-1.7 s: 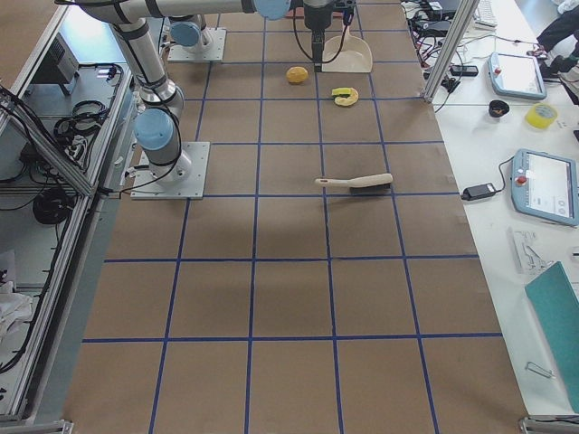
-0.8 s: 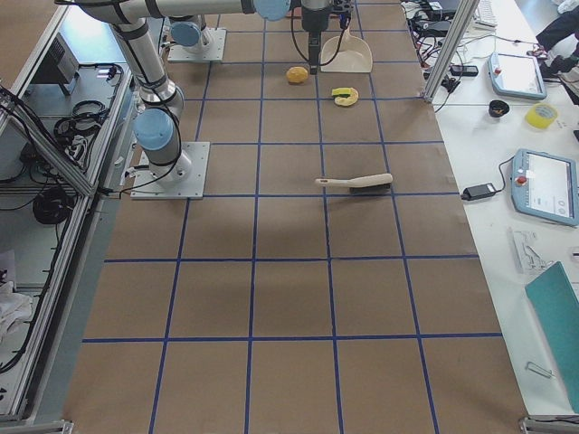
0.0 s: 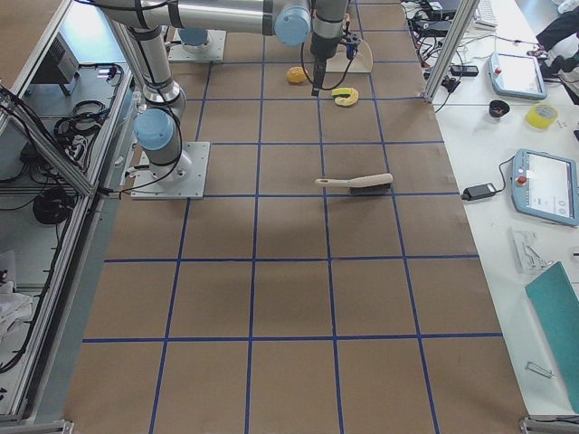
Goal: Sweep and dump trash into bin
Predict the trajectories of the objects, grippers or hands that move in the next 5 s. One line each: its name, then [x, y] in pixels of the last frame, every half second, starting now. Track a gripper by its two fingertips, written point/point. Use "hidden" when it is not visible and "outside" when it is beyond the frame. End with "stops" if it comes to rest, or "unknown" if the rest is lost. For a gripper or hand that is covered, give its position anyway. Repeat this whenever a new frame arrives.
beige hand brush with black bristles: [357, 183] [357, 183] [357, 183] [358, 182] [359, 182] [360, 181] [358, 163] [354, 137] [348, 123] [343, 110] [343, 93]
beige dustpan: [346, 52] [346, 52] [346, 52] [346, 52] [346, 52] [346, 52] [349, 52] [354, 52] [355, 57] [356, 62] [356, 62]
robot's left gripper: outside outside [320, 6]/[340, 5] [333, 15]/[352, 12] [338, 21]/[356, 19] [337, 24]/[356, 22] [340, 27]/[352, 26] [346, 26]/[353, 25] [352, 29]/[358, 28] [347, 37]/[354, 36] [347, 38]/[354, 38]
robot's right gripper: [316, 77]/[314, 94] [333, 116]/[335, 134] [340, 159]/[346, 178] [325, 174]/[331, 194] [323, 178]/[328, 194] [328, 183]/[330, 189] [330, 164]/[331, 169] [321, 127]/[320, 131] [313, 108]/[311, 111] [313, 93]/[311, 97] [313, 81]/[312, 85]

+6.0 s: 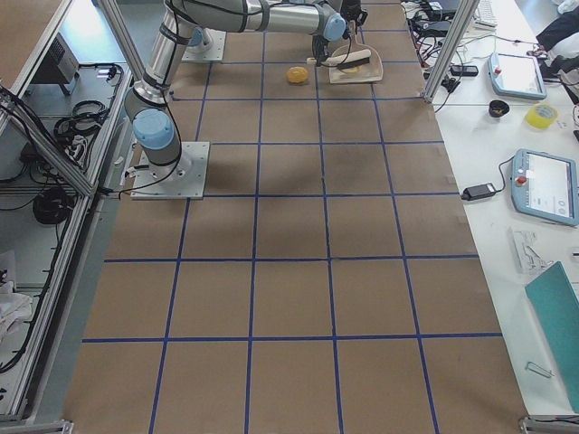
beige hand brush with black bristles: [344, 60] [352, 55] [329, 72] [303, 87] [287, 80] [285, 75] [297, 71] [310, 68] [323, 78] [336, 93] [349, 108]
beige dustpan: [356, 62] [353, 60] [341, 54] [328, 49] [313, 53] [306, 54] [306, 54] [307, 53] [311, 47] [317, 38] [323, 29]
orange bread roll: [297, 75] [297, 75] [297, 75] [297, 75] [297, 75] [298, 71] [300, 62] [302, 54] hidden hidden hidden
curved yellow pastry: [350, 68] [349, 65] [337, 58] [325, 53] [311, 56] [305, 58] [308, 57] [310, 57] hidden hidden hidden
yellow-green sponge: hidden hidden hidden [322, 46] [308, 49] hidden hidden hidden hidden hidden hidden
robot's left gripper: [349, 34]/[356, 33] [349, 31]/[356, 31] [344, 26]/[350, 26] [328, 23]/[335, 23] [312, 27]/[318, 27] [308, 29]/[315, 29] [309, 29]/[315, 29] [310, 29]/[316, 29] [312, 25]/[318, 26] [313, 22]/[320, 23] [319, 11]/[326, 12]
robot's right gripper: [317, 61]/[319, 65] [324, 58]/[326, 62] [309, 69]/[308, 73] [271, 69]/[268, 71] [251, 57]/[248, 59] [262, 54]/[259, 57] [271, 52]/[270, 56] [280, 56]/[280, 60] [300, 67]/[299, 71] [310, 84]/[310, 88] [317, 99]/[318, 103]

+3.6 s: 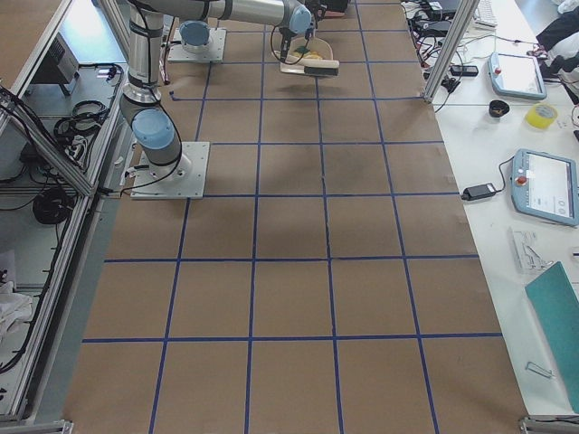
beige hand brush with black bristles: [313, 67] [326, 82] [339, 97] [353, 113] [360, 135] [368, 158] [366, 171] [360, 179] [356, 180] [353, 182] [348, 183]
beige dustpan: [307, 53] [313, 44] [319, 35] [325, 26] [333, 16] [340, 7] [345, 3] [349, 1] hidden hidden hidden
orange bread roll: [302, 52] hidden hidden hidden hidden [342, 5] [345, 4] [350, 3] hidden hidden hidden
curved yellow pastry: [311, 57] hidden hidden hidden hidden [345, 2] hidden hidden hidden hidden hidden
robot's left gripper: [310, 28]/[317, 28] [312, 24]/[319, 24] [314, 20]/[321, 20] [321, 9]/[328, 9] [327, 2]/[335, 1] [331, 1]/outside outside outside outside outside outside
robot's right gripper: [286, 59]/[285, 63] [303, 71]/[303, 75] [313, 89]/[313, 93] [320, 106]/[321, 111] [326, 130]/[327, 134] [336, 157]/[337, 161] [333, 168]/[334, 173] [326, 173]/[327, 179] [325, 174]/[326, 180] [323, 175]/[324, 181] [322, 171]/[324, 185]

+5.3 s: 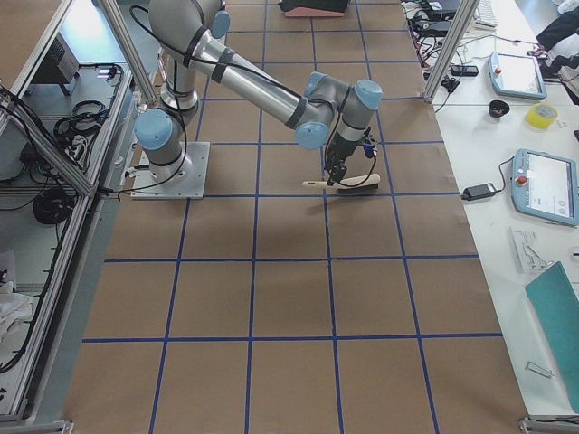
robot's right gripper: [329, 169]/[331, 183] [329, 127]/[331, 145] [327, 78]/[325, 95] [323, 67]/[319, 82] [331, 59]/[326, 77] stops

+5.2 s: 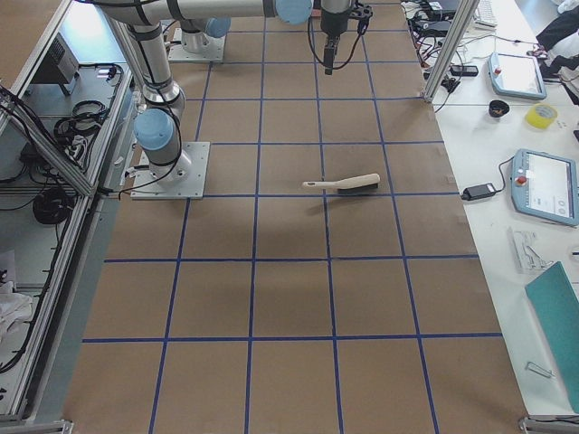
beige dustpan: hidden hidden hidden hidden [345, 37] [346, 46] [346, 50] stops
robot's left gripper: outside outside outside outside [343, 10]/[349, 10] [343, 19]/[350, 18] [343, 23]/[350, 23] [343, 28]/[349, 28] [344, 28]/[351, 27] [343, 24]/[352, 24] [345, 6]/[360, 7]

